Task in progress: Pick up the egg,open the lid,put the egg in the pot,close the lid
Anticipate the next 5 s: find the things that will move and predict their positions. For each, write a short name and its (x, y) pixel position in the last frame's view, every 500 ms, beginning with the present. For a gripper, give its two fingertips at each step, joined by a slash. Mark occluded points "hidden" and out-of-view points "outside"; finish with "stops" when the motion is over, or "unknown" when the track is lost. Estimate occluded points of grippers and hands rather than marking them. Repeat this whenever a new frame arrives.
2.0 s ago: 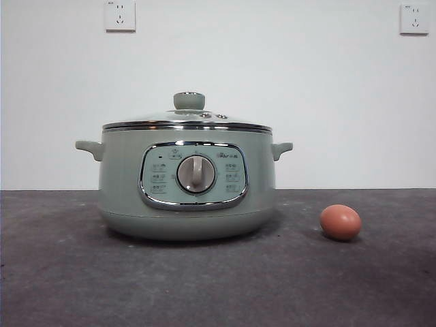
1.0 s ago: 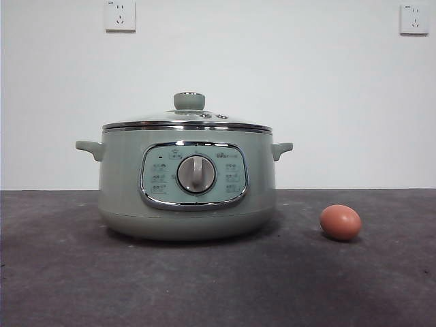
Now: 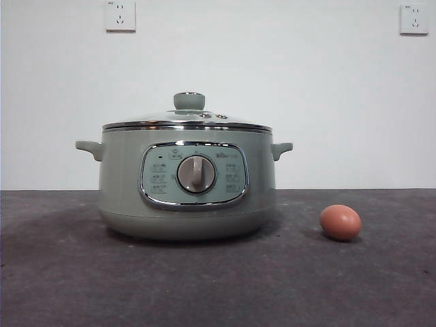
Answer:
glass pot lid with green knob: (187, 118) (187, 118) (187, 118) (187, 118) (187, 118) (187, 118) (187, 116) (161, 67) (125, 1) hidden hidden
brown egg: (341, 222) (341, 222) (341, 222) (341, 222) (341, 222) (341, 222) (341, 222) (341, 222) (341, 222) (341, 222) (346, 195)
left gripper: outside outside outside (124, 41)/(156, 29) (167, 105)/(205, 94) (175, 108)/(202, 104) (175, 105)/(202, 101) (172, 96)/(199, 93) outside outside outside
right gripper: outside outside outside outside outside outside outside (385, 31)/(423, 57) (341, 123)/(390, 143) (319, 216)/(367, 219) (322, 205)/(365, 199)

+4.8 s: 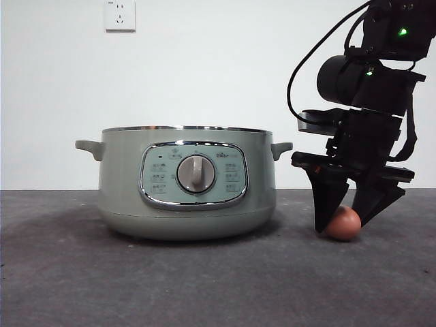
glass pot lid with green knob: hidden hidden hidden hidden hidden hidden hidden hidden (157, 38) (170, 69) (183, 105)
brown egg: (341, 222) (352, 150) (263, 135) (194, 123) hidden hidden hidden hidden hidden hidden hidden
left gripper: outside outside outside outside outside outside outside outside (147, 16)/(174, 12) (158, 48)/(187, 45) (171, 93)/(200, 89)
right gripper: (318, 232)/(360, 227) (328, 158)/(371, 153) (243, 142)/(279, 138) (176, 141)/(207, 138) (173, 180)/(203, 178) (171, 182)/(206, 180) (177, 131)/(217, 134) outside outside outside outside

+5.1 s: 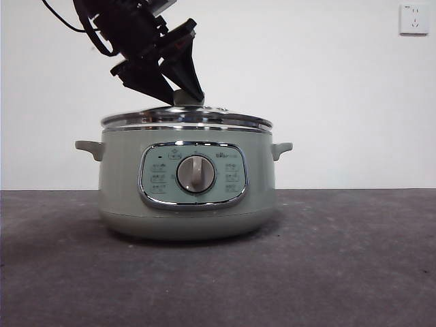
left gripper: (174, 106)/(202, 101) (175, 107)/(202, 103) (174, 108)/(201, 104) (169, 94)/(201, 84) outside outside outside outside outside outside outside

